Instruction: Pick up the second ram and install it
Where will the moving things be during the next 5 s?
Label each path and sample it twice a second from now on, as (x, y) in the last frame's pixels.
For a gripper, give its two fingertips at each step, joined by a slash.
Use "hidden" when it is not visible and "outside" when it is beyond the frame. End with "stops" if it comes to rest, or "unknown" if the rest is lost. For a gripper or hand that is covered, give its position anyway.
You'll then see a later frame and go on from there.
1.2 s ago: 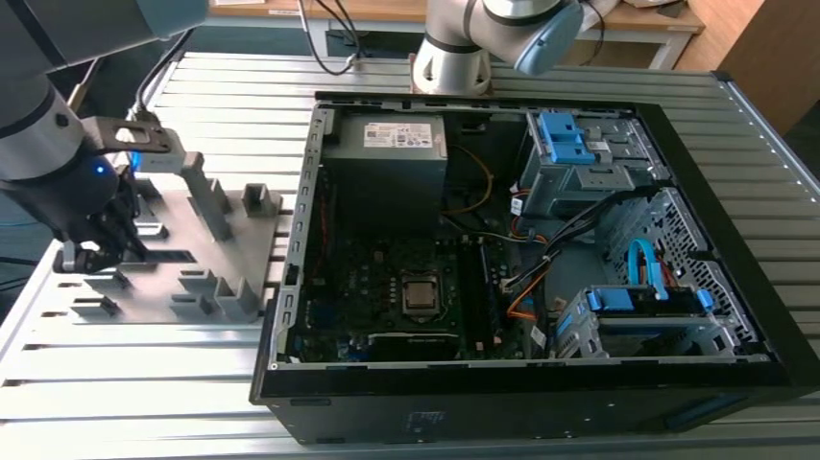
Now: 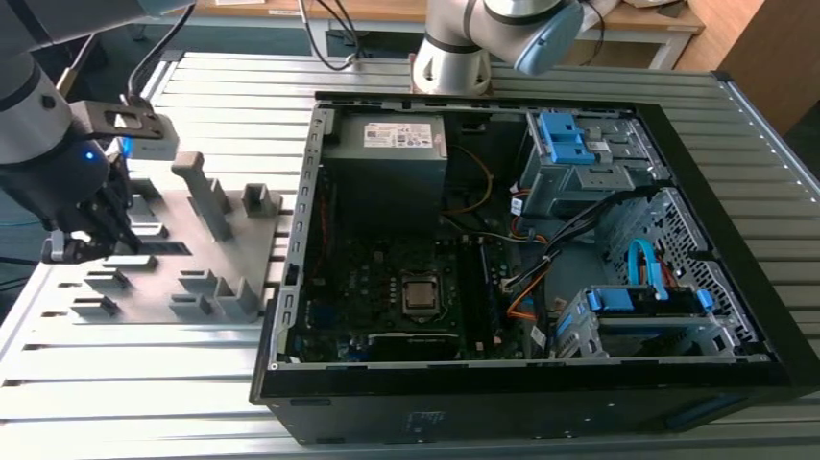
RAM stick: (122, 248) (118, 244) (115, 240) (112, 236) (109, 232) (106, 228) (102, 225) (99, 220) (95, 216) (92, 211) (88, 206)
gripper: (127, 246)/(126, 249) (124, 242)/(123, 246) (121, 238)/(120, 241) (117, 234)/(116, 237) (113, 229)/(112, 233) (110, 225)/(109, 228) (107, 221)/(106, 224) (103, 217)/(102, 220) (100, 213)/(98, 216) (95, 207)/(94, 210) (91, 202)/(90, 206)

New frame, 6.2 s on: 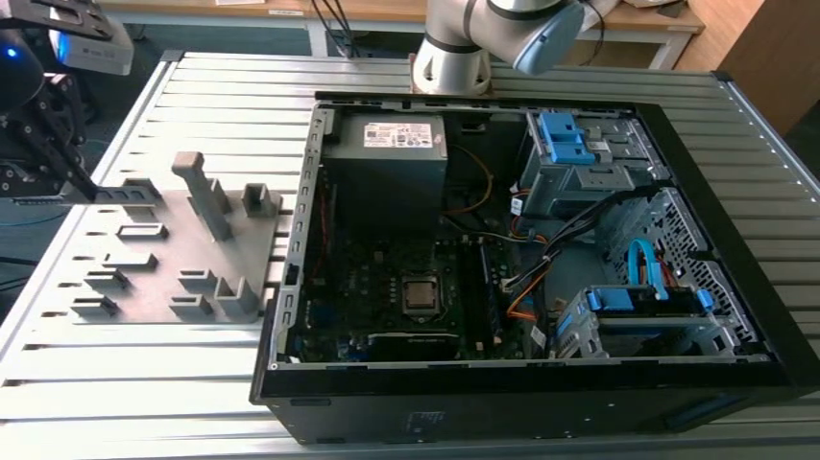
RAM stick: (79, 195) (75, 191) (71, 186) (65, 180) (60, 174) (54, 169) (50, 163) (47, 158) (46, 153) (56, 153) (71, 154)
gripper: (83, 192)/(82, 196) (79, 188)/(78, 191) (76, 183)/(74, 186) (71, 178)/(69, 181) (67, 172)/(65, 176) (61, 165)/(59, 168) (57, 159)/(55, 163) (49, 151)/(48, 154) (49, 150)/(47, 154) (61, 150)/(59, 154) (82, 151)/(80, 154)

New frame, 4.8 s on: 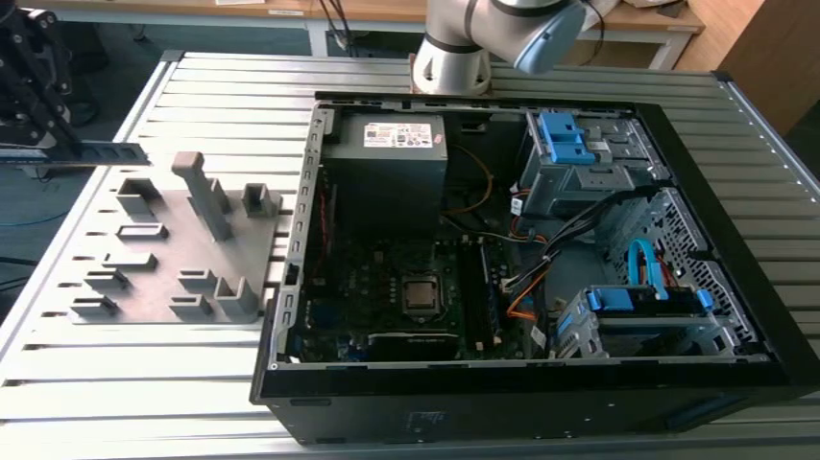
RAM stick: (63, 153) (83, 154) (102, 154) (118, 155) (134, 155) (149, 155) (164, 155) (180, 155) (193, 155) (206, 155) (222, 155)
gripper: (74, 151)/(72, 154) (94, 151)/(92, 155) (112, 152)/(111, 155) (129, 152)/(128, 155) (145, 152)/(144, 156) (159, 152)/(158, 156) (173, 153)/(172, 156) (187, 153)/(186, 156) (201, 153)/(200, 157) (215, 154)/(214, 157) (233, 154)/(232, 157)

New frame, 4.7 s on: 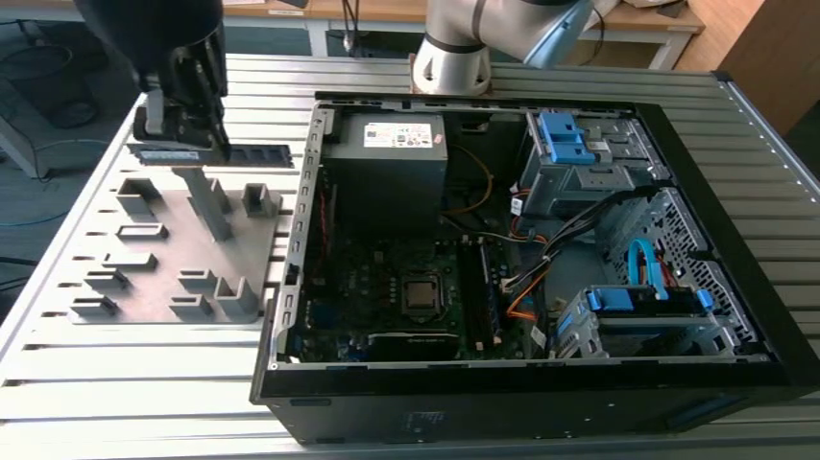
RAM stick: (211, 155) (229, 155) (246, 156) (261, 156) (277, 156) (290, 156) (305, 156) (320, 157) (336, 157) (356, 157) (375, 159)
gripper: (222, 154)/(221, 157) (240, 154)/(239, 157) (257, 154)/(256, 158) (272, 154)/(271, 158) (287, 155)/(286, 158) (300, 155)/(299, 158) (313, 155)/(313, 159) (328, 156)/(328, 159) (346, 156)/(345, 159) (366, 157)/(365, 160) (385, 160)/(385, 164)

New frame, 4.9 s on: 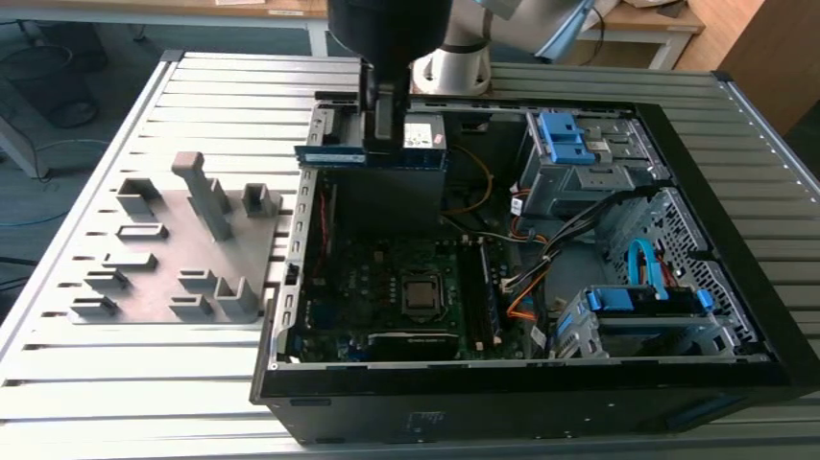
RAM stick: (372, 157) (388, 167) (404, 176) (420, 185) (436, 195) (441, 213) (443, 234) (455, 240) (467, 245) (475, 249) (476, 252)
gripper: (381, 159)/(381, 162) (397, 167)/(397, 170) (414, 176)/(414, 179) (431, 184)/(431, 187) (441, 195)/(441, 199) (442, 217)/(443, 220) (446, 234)/(446, 237) (458, 240)/(459, 243) (468, 244)/(468, 248) (473, 248)/(473, 252) (476, 252)/(477, 256)

